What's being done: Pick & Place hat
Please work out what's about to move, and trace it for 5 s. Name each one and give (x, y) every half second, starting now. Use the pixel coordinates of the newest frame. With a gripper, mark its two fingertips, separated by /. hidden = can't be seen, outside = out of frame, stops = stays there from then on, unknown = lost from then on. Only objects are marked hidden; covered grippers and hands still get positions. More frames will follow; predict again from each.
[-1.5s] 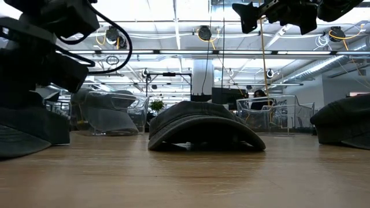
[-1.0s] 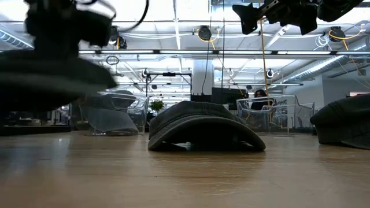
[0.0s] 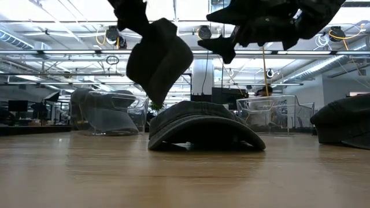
dark green cap: (159, 61) (165, 63) (171, 64) (195, 60) (224, 53) (251, 64) (260, 84) (263, 93) (262, 104) stops
robot's left gripper: (153, 40)/(153, 39) (161, 39)/(161, 39) (166, 46)/(166, 46) (168, 38)/(169, 37) outside (143, 14)/(143, 12) (144, 26)/(144, 24) (145, 25)/(145, 22) (145, 25)/(145, 22) (146, 22)/(146, 20) (146, 22)/(146, 20)
robot's right gripper: (204, 23)/(197, 45) (189, 41)/(187, 62) (189, 45)/(188, 60) (191, 45)/(191, 46) (222, 31)/(222, 31) (260, 60)/(260, 60) (269, 80)/(269, 80) (271, 86)/(273, 86) (262, 68)/(270, 71) (249, 40)/(255, 46) (243, 78)/(244, 77)

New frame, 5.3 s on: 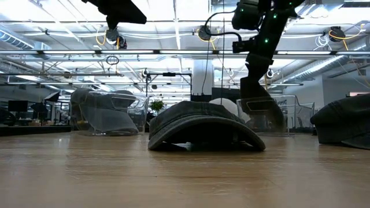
dark green cap: (261, 105) (259, 97) (270, 99) (274, 101) (266, 102) (272, 106) (278, 106) (281, 101) (283, 103) (284, 106) (284, 106)
clear plastic bin: (267, 116) (267, 116) (271, 116) (274, 115) stops
robot's right gripper: (246, 90)/(248, 88) (246, 85)/(246, 85) (273, 75)/(273, 75) (284, 87)/(284, 87) (270, 78)/(270, 78) (283, 94)/(283, 94) (278, 94)/(282, 96) (265, 46)/(266, 57) (267, 63)/(270, 70) (263, 45)/(265, 52) (278, 88)/(277, 82)

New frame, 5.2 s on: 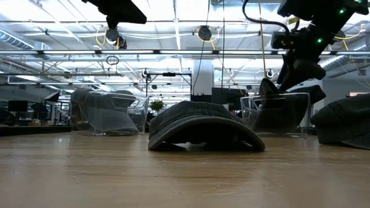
dark green cap: (284, 106) (284, 106) (284, 106) (280, 97) (268, 74) (255, 53) (253, 62) (247, 32) (245, 24) (237, 11) (227, 1)
robot's left gripper: (146, 22)/(146, 20) (146, 22)/(146, 19) (146, 22)/(146, 19) (146, 22)/(146, 19) (146, 22)/(146, 19) (146, 22)/(146, 19) (148, 19)/(148, 17) (149, 18)/(149, 15) (163, 12)/(164, 8) (188, 29)/(190, 14) (211, 7)/outside
robot's right gripper: (278, 91)/(276, 84) (279, 101)/(277, 93) (276, 96)/(276, 85) (272, 91)/(272, 91) (256, 47)/(257, 46) (246, 30)/(246, 30) (254, 49)/(254, 49) (251, 9)/(251, 9) (245, 6)/(245, 6) outside outside

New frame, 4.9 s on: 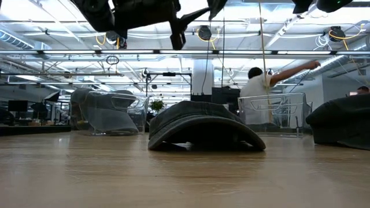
dark green cap: (228, 1) (223, 1) (218, 1) (207, 1) hidden hidden hidden (199, 12) (203, 4) (194, 1) (179, 1)
robot's left gripper: (209, 6)/outside (211, 17)/outside (213, 12)/outside (213, 10)/outside outside outside outside outside outside outside outside
robot's right gripper: outside outside outside outside outside outside (220, 29)/(222, 33) (219, 31)/(222, 36) (216, 4)/(220, 7) (215, 4)/outside (213, 10)/(217, 19)

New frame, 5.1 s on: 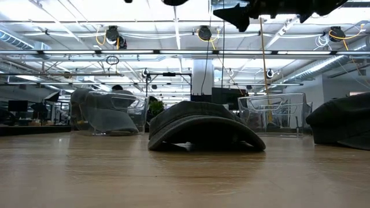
dark green cap: (175, 1) (172, 1) (159, 1) (168, 1) (172, 1) (178, 2) (184, 5) (218, 25) (255, 61) (263, 77) (264, 87)
robot's right gripper: outside/(213, 16) outside/(201, 7) outside/(201, 8) outside/(201, 10) outside/(195, 10) outside/(195, 3) outside (221, 21)/(221, 21) (264, 67)/(264, 67) (276, 92)/(276, 92) (276, 93)/(278, 94)

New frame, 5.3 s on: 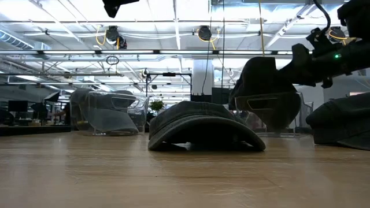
dark green cap: (265, 93) (266, 95) (266, 95) (271, 97) (279, 99) (282, 103) (282, 107) (280, 109) (279, 109) (280, 108) (283, 106)
clear plastic bin: (269, 115) (269, 115) (269, 115) (269, 115) (269, 115) (269, 115) (269, 115) (269, 115) (269, 115) (272, 115) (277, 115)
robot's right gripper: (275, 87)/(282, 89) (267, 54)/(277, 54) (241, 21)/(243, 21) (236, 77)/(236, 77) (262, 74)/(262, 74) (294, 86)/(294, 86) (285, 90)/(285, 90) (270, 102)/(270, 102) (266, 89)/(266, 89) (299, 100)/(299, 100) (272, 88)/(272, 88)

